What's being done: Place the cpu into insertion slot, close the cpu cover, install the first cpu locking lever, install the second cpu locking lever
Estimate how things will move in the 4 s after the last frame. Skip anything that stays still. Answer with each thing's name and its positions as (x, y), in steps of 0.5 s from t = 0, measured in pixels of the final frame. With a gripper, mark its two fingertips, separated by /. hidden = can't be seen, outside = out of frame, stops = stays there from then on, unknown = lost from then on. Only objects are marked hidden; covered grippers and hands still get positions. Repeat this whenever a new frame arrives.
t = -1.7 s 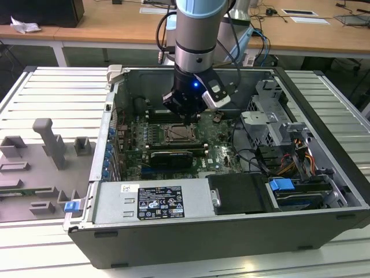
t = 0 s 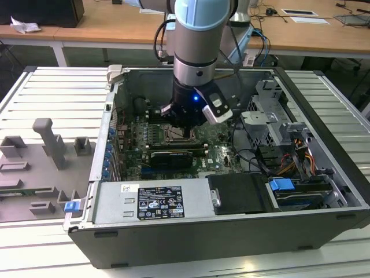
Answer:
metal cpu locking lever: (177, 134) (177, 135) (177, 138) (177, 140) (177, 141) stops
gripper: (186, 137)/(186, 137) (173, 138)/(173, 138) (172, 141)/(172, 141) (169, 141)/(168, 141) (166, 142)/(166, 142) stops

